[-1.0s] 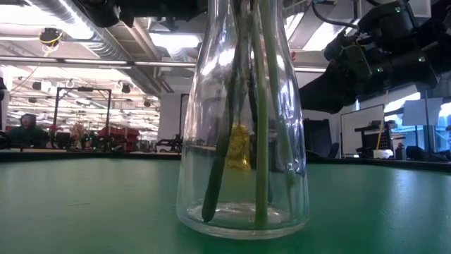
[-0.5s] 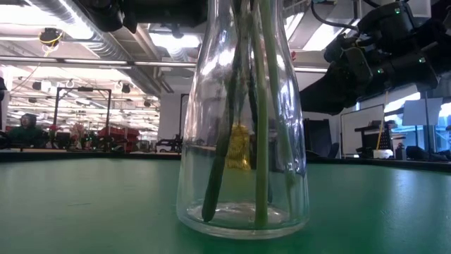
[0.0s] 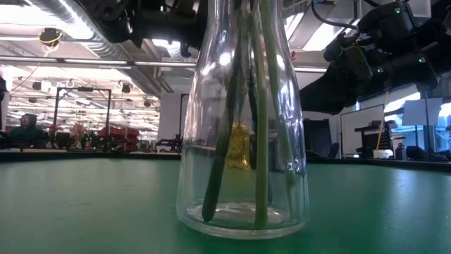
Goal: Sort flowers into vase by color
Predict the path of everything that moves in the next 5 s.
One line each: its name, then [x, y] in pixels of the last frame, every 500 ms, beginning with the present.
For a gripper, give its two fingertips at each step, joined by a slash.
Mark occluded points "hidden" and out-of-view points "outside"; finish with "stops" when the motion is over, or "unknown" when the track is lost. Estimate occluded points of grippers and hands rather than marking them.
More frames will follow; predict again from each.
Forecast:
red flower with green stem: [227, 62] [224, 73] [223, 76] [221, 78] stops
robot's left gripper: [228, 35]/[228, 35] [232, 50]/[232, 50] [231, 57]/[233, 55] [220, 52]/[226, 49] [200, 19]/[205, 11] [173, 31]/[174, 27] [149, 50]/[149, 50] [140, 43]/[140, 43] [130, 52]/[130, 52] [128, 64]/[128, 64] [125, 73]/[125, 73]
robot's right gripper: [292, 99]/[292, 108] [292, 98]/[292, 108] [291, 96]/[291, 106] [291, 96]/[291, 106] [292, 93]/[291, 105] [302, 80]/[299, 92] [327, 52]/[325, 58] [356, 30]/[356, 30] [347, 61]/[347, 61] [347, 67]/[347, 67] [347, 74]/[347, 74]

